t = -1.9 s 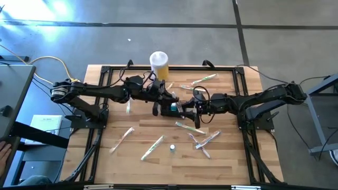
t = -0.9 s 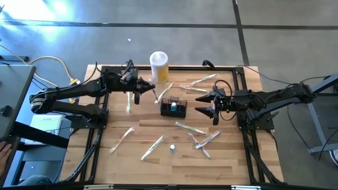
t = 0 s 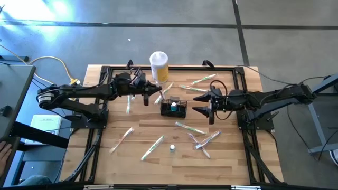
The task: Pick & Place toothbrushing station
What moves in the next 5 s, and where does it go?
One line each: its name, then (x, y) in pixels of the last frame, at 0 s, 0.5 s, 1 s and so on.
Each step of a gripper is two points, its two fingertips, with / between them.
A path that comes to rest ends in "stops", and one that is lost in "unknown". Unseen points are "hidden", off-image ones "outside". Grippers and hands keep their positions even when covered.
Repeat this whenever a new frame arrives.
purple wrapped toothbrush: (161, 92) (162, 97) (163, 98) (163, 98) (164, 99) (164, 100) (164, 100) (165, 100) stops
robot's left gripper: (162, 88)/(162, 88) (165, 92)/(165, 93) (166, 95)/(166, 95) (166, 96)/(166, 97) (166, 97)/(166, 98) (165, 96)/(166, 99) (165, 94)/(165, 98) (166, 90)/(166, 95) (167, 81)/(168, 86) (160, 81)/(160, 86) (152, 103)/(151, 108)
robot's right gripper: (192, 108)/(193, 100) (192, 108)/(193, 100) (192, 108)/(193, 100) (192, 107)/(194, 99) (192, 106)/(194, 98) (192, 106)/(194, 98) (192, 106)/(194, 98) (192, 106)/(194, 98) (192, 108)/(193, 101) (198, 123)/(198, 116) (207, 142)/(206, 134)

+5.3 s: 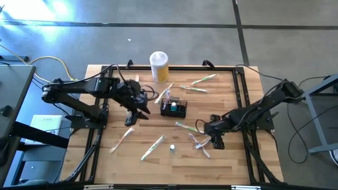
blue wrapped toothbrush: (208, 140) (208, 140) (207, 139) (205, 138) (198, 129) (196, 115) (192, 100) (189, 92) (188, 94) (186, 95) (185, 97)
robot's left gripper: (150, 114)/(148, 119) (147, 123)/(145, 128) (149, 122)/(147, 127) (150, 122)/(148, 127) (151, 122)/(149, 127) (155, 121)/(153, 127) (158, 115)/(157, 121) (160, 111)/(159, 117) (160, 109)/(159, 115) (163, 102)/(163, 107) (167, 106)/(166, 112)
robot's right gripper: (210, 141)/(210, 133) (214, 143)/(212, 135) (213, 141)/(212, 138) (214, 140)/(214, 139) (203, 132)/(203, 131) (199, 116)/(199, 116) (190, 101)/(190, 100) (183, 98)/(183, 97) (185, 98)/(185, 98) (184, 99)/(184, 98) (182, 102)/(182, 102)

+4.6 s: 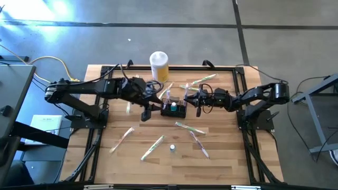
blue wrapped toothbrush: (186, 96) (184, 98) (183, 99) stops
robot's left gripper: (163, 104)/(163, 109) (167, 106)/(166, 112) (167, 106)/(166, 112) (167, 106)/(166, 112) (167, 107)/(166, 112) (166, 111)/(164, 116) (151, 112)/(149, 117) (140, 127)/(138, 132) (138, 141)/(138, 147) (148, 160)/(148, 166) (149, 166)/(150, 172)
robot's right gripper: (184, 99)/(184, 99) (182, 103)/(182, 102) (182, 104)/(182, 102) (182, 105)/(182, 102) (182, 104)/(182, 100) (185, 101)/(186, 97) (196, 115)/(196, 110) (197, 130)/(196, 124) (196, 144)/(193, 139) (193, 146)/(191, 140) (187, 154)/(183, 143)

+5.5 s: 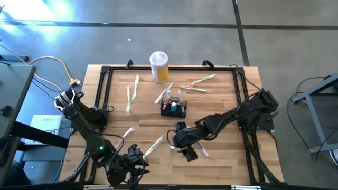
robot's right gripper: (178, 151)/(175, 141) (175, 148)/(172, 139) (175, 150)/(171, 141) (175, 150)/(171, 142) (175, 151)/(171, 143) (175, 152)/(171, 143) (174, 152)/(170, 144) (174, 152)/(171, 146) (174, 150)/(172, 147) (173, 147)/(172, 144) (164, 131)/(164, 127)

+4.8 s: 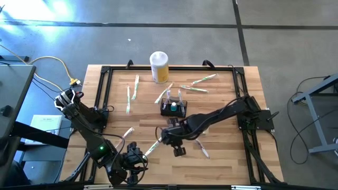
small teal bottle with white cap: hidden hidden hidden hidden hidden (179, 107) (170, 107) (170, 108) (170, 109) (170, 109) hidden
robot's left gripper: (148, 163)/(148, 169) (143, 159)/(144, 165) (139, 154)/(139, 160) (139, 145)/(139, 151) (138, 145)/(139, 151) (138, 145)/(138, 151) (136, 143)/(136, 149) (135, 141)/(135, 147) stops
robot's right gripper: (169, 140)/(169, 136) (166, 117)/(167, 114) (167, 110)/(168, 107) (171, 108)/(171, 105) (185, 105)/(185, 102) (173, 110)/(174, 107) (172, 105)/(173, 103) stops

